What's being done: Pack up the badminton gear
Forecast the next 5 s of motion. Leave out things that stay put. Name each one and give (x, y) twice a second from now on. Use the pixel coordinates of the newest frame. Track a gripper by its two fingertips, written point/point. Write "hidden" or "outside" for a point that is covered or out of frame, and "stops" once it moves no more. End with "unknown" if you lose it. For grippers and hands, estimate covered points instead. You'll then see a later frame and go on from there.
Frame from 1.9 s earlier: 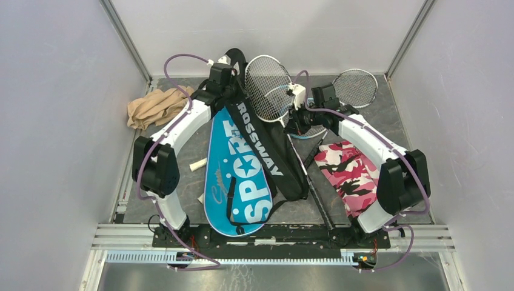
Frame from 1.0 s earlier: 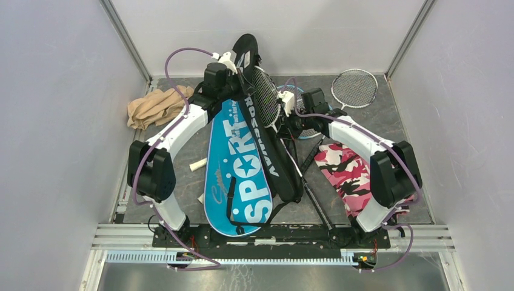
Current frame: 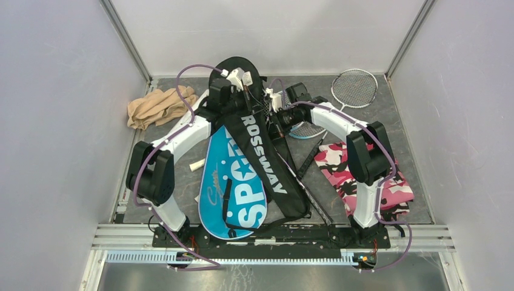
black Crossway racket bag: (261, 137) (268, 138) (271, 136) (271, 135) (271, 135) (269, 132) (265, 125) (264, 121) (262, 119) (264, 117) (269, 120)
white badminton racket: (275, 143) (275, 141) (277, 139) (278, 138) (277, 138) (275, 135) (271, 126) (269, 120) stops
robot's left gripper: (265, 107)/(265, 107) (263, 105)/(263, 105) (263, 97)/(263, 97) (263, 97)/(263, 97) (263, 97)/(263, 97) (264, 97)/(264, 97) (269, 97)/(269, 97) (269, 98)/(269, 98) (267, 94)/(267, 94) stops
robot's right gripper: (266, 140)/(266, 140) (269, 137)/(272, 135) (286, 151)/(293, 141) (298, 177)/(303, 166) (298, 188)/(302, 178) (298, 186)/(300, 182) (294, 175)/(296, 170) (283, 161)/(286, 158) (277, 158)/(280, 155) stops

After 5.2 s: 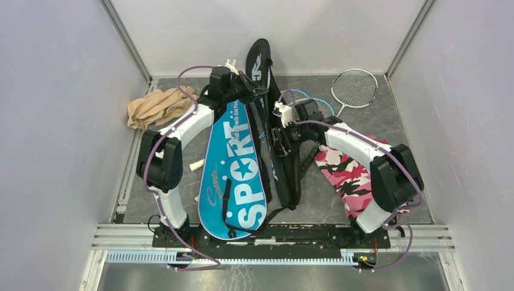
black Crossway racket bag: (275, 125) (272, 125) (271, 119) (270, 116) stops
white badminton racket: (275, 122) (271, 122) (269, 116) (268, 113) (266, 115) stops
white badminton racket: (337, 117) (337, 117) (337, 117) (337, 117) (337, 117) (337, 117) (340, 118) (345, 119) (343, 118) (339, 112) (336, 105)
robot's left gripper: (268, 91)/(268, 91) (265, 90)/(265, 90) (265, 87)/(265, 87) (261, 80)/(261, 80) (261, 86)/(261, 86) stops
robot's right gripper: (272, 154)/(279, 150) (280, 147)/(288, 137) (305, 123)/(320, 111) (329, 116)/(344, 113) (332, 109)/(345, 109) (339, 110)/(348, 112) (344, 112)/(349, 113) (351, 115)/(351, 115) (348, 113)/(348, 113) (341, 110)/(341, 110) (341, 99)/(341, 99)

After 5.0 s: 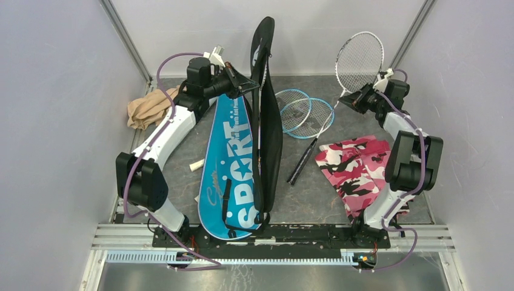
black Crossway racket bag: (267, 117) (264, 117) (263, 117) (263, 117) (263, 117) (263, 117) (263, 117) (259, 117) (253, 116) stops
white badminton racket: (263, 114) (260, 113) (260, 114) (259, 114) (259, 114) (259, 114) (259, 114) (256, 113) (250, 113) stops
white badminton racket: (336, 105) (337, 111) (326, 126) (320, 136) (320, 137) (320, 137) (319, 137) (316, 127) (314, 107) (312, 113) (306, 131)
robot's left gripper: (258, 84)/(258, 84) (255, 84)/(255, 84) (254, 85)/(254, 85) (254, 85)/(254, 85) (254, 84)/(254, 84) (254, 84)/(254, 84) (254, 85)/(254, 85) (252, 84)/(252, 84) (237, 81)/(237, 81) stops
robot's right gripper: (341, 99)/(341, 99) (343, 104)/(343, 104) (328, 122)/(328, 122) (313, 124)/(314, 125) (318, 132)/(325, 133) (316, 140)/(321, 140) (317, 137)/(319, 137) (314, 129)/(315, 129) (313, 108)/(313, 108) (314, 116)/(314, 115) (309, 134)/(309, 134)

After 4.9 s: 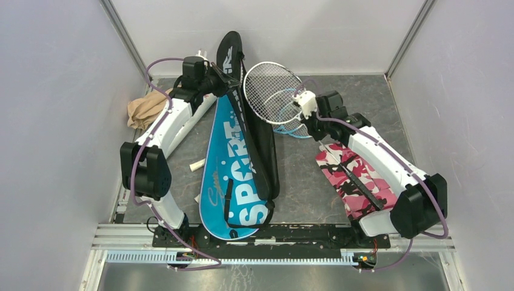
black Crossway racket bag: (253, 119) (254, 119) (255, 123) (256, 127) (259, 125) (263, 123) (270, 125) (270, 126) (270, 127) (258, 121) (258, 119)
white badminton racket: (306, 130) (305, 133) (300, 133) (289, 132) (278, 128) (273, 126) (276, 133) (277, 134) (277, 135) (270, 127) (266, 120)
robot's left gripper: (240, 83)/(240, 83) (243, 84)/(243, 84) (251, 89)/(251, 89) (258, 92)/(258, 92) (260, 92)/(260, 92) (260, 91)/(260, 91) (261, 92)/(261, 92) (262, 92)/(262, 92) (262, 93)/(262, 93) (263, 91)/(263, 91) (271, 94)/(271, 94)
robot's right gripper: (310, 132)/(310, 131) (311, 132)/(311, 132) (303, 128)/(303, 128) (284, 128)/(284, 128) (273, 124)/(274, 124) (272, 130)/(274, 128) (287, 148)/(296, 136) (295, 174)/(301, 161) (293, 180)/(295, 174) (293, 169)/(293, 169) (286, 162)/(286, 161)

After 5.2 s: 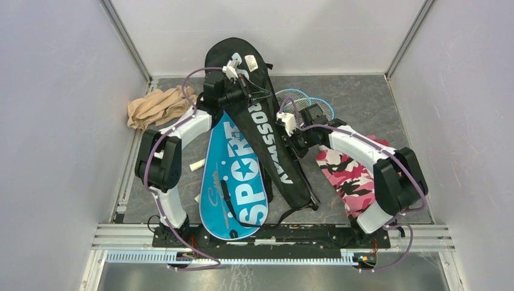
black Crossway racket bag: (260, 120) (262, 120) (265, 119) (276, 125) (283, 131) (283, 131) (286, 134) (291, 139) (299, 146) (304, 153) (304, 162)
white badminton racket: hidden hidden hidden (284, 127) (281, 127) (281, 127) (284, 130) hidden hidden hidden (296, 158)
white badminton racket: (265, 119) (266, 118) (267, 118) (277, 122) (283, 127) (283, 127) (286, 130) (290, 135) (296, 142) (299, 148) (298, 155)
robot's left gripper: (272, 95)/(272, 95) (273, 95)/(273, 95) (273, 94)/(273, 94) (274, 95)/(274, 95) (274, 96)/(274, 96) (274, 96)/(274, 96) (276, 98)/(276, 98) (273, 100)/(273, 100) (275, 110)/(278, 109) (258, 95)/(269, 106) (246, 93)/(248, 116)
robot's right gripper: (284, 159)/(284, 159) (280, 151)/(280, 150) (278, 148)/(278, 148) (274, 145)/(282, 140) (287, 142)/(300, 128) (302, 131)/(318, 118) (294, 129)/(304, 121) (294, 118)/(294, 118) (296, 129)/(296, 129) (298, 134)/(298, 134) (297, 138)/(297, 138)

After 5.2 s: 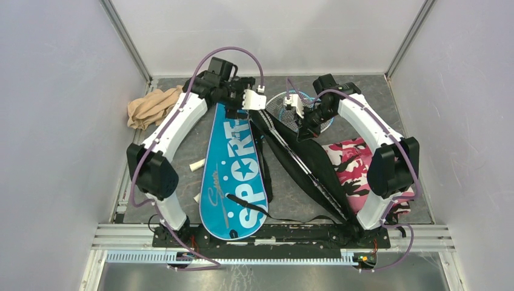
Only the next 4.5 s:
black Crossway racket bag: (304, 165) (301, 167) (299, 169) (308, 163) (301, 152) (284, 129) (280, 127) (280, 129) stops
white badminton racket: (296, 158) (294, 159) (293, 160) (301, 153) (293, 146) (276, 128) (273, 126) (273, 128) stops
white badminton racket: (298, 158) (296, 158) (294, 159) (302, 152) (294, 144) (277, 127) (274, 125) (273, 127) stops
robot's left gripper: (248, 91)/(245, 114) (252, 85)/(244, 106) (249, 103)/(242, 114) (239, 111)/(238, 111) (223, 106)/(222, 107) (224, 123)/(224, 123) (224, 135)/(224, 136) (229, 133)/(230, 133) stops
robot's right gripper: (297, 140)/(297, 140) (296, 143)/(296, 143) (296, 143)/(296, 143) (293, 142)/(293, 142) (286, 129)/(286, 129) (288, 114)/(289, 111) (294, 123)/(299, 110) (299, 125)/(305, 105) (307, 149)/(309, 130) (307, 142)/(307, 142)

